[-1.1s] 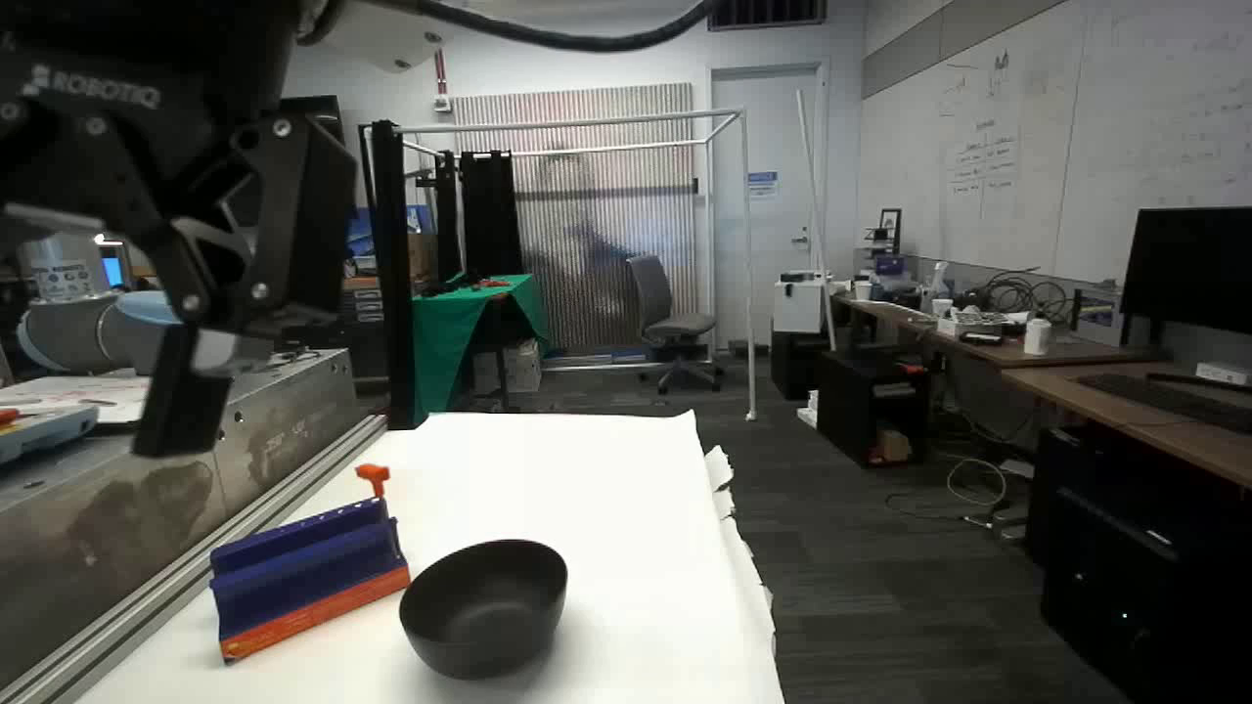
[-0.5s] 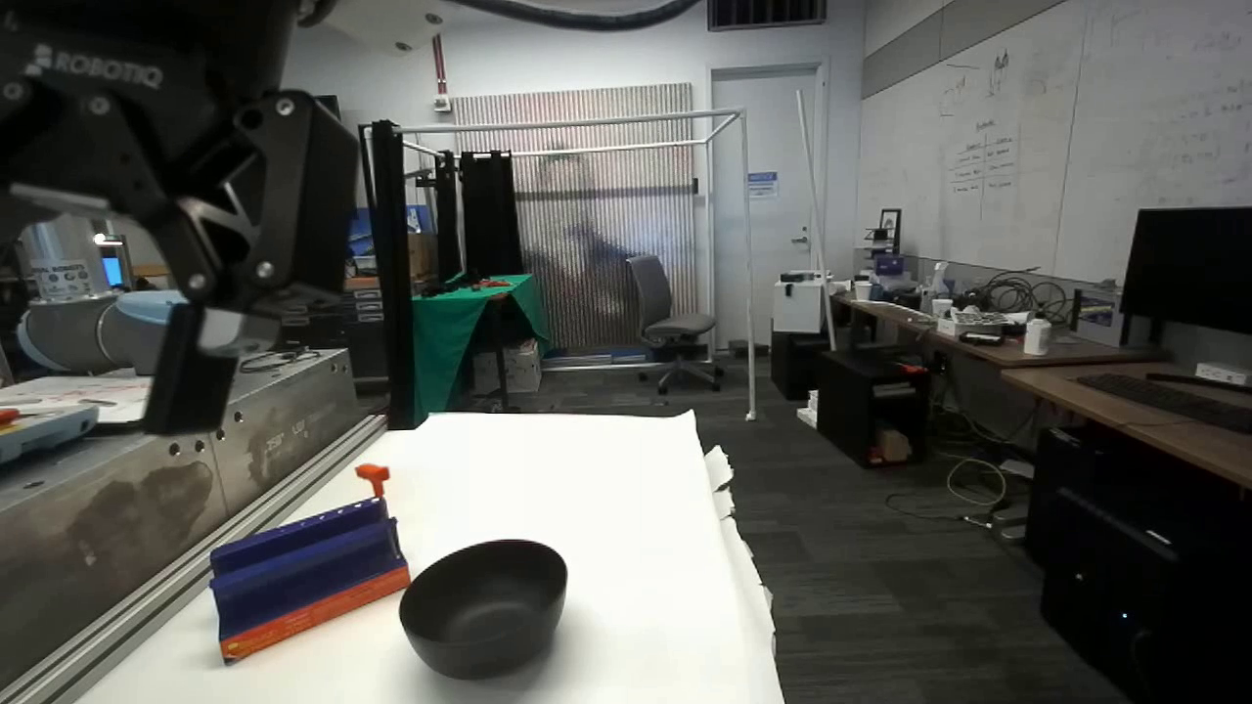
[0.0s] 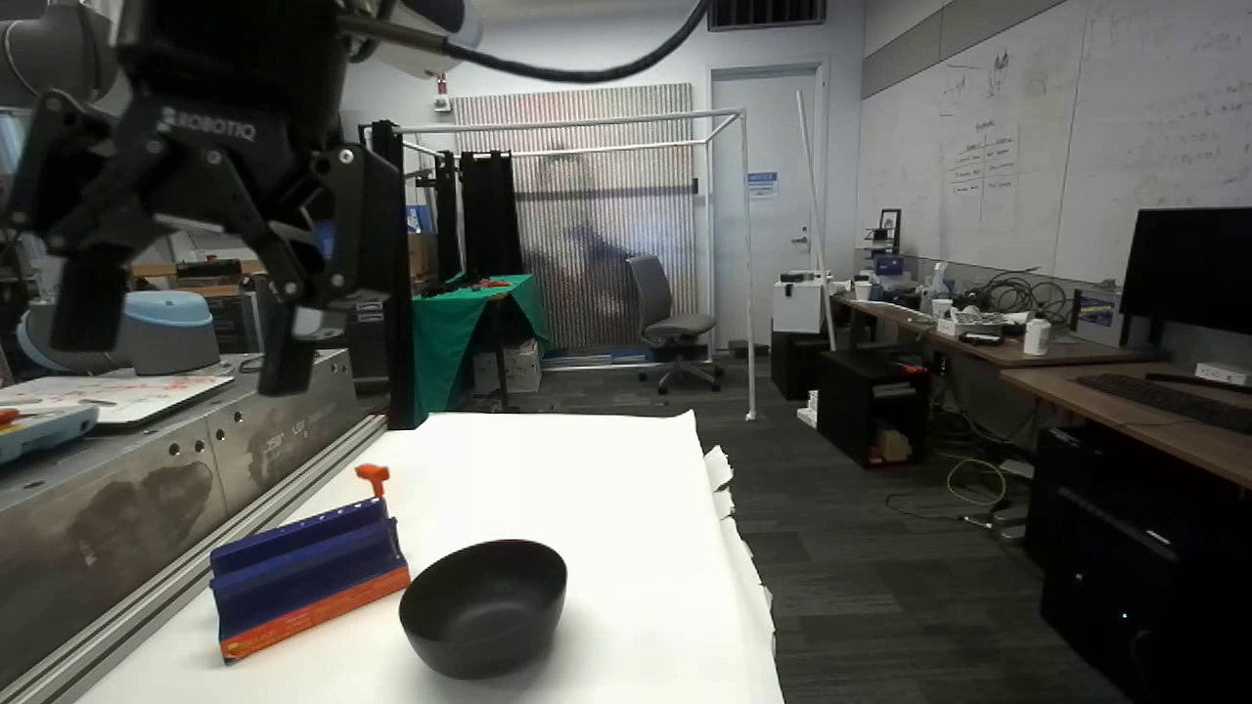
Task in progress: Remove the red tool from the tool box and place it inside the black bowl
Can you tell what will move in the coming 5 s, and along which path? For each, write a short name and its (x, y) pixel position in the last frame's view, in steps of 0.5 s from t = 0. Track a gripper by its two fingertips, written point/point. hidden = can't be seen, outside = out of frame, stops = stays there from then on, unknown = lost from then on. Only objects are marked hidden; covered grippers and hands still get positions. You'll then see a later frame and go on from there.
red T-handle tool: (381, 514) (381, 514) (381, 514) (381, 514) (381, 514) (382, 514) (385, 512) (379, 453) (372, 393) (431, 472) (491, 551)
gripper: (281, 398)/(93, 359) (335, 360)/(205, 347) (352, 381)/(244, 385) (400, 413)/(315, 427) (410, 437)/(334, 452) (410, 464)/(337, 479) (391, 481)/(360, 487) (379, 442)/(362, 445) (371, 356)/(355, 359) (476, 423)/(463, 429) (493, 510)/(480, 517)

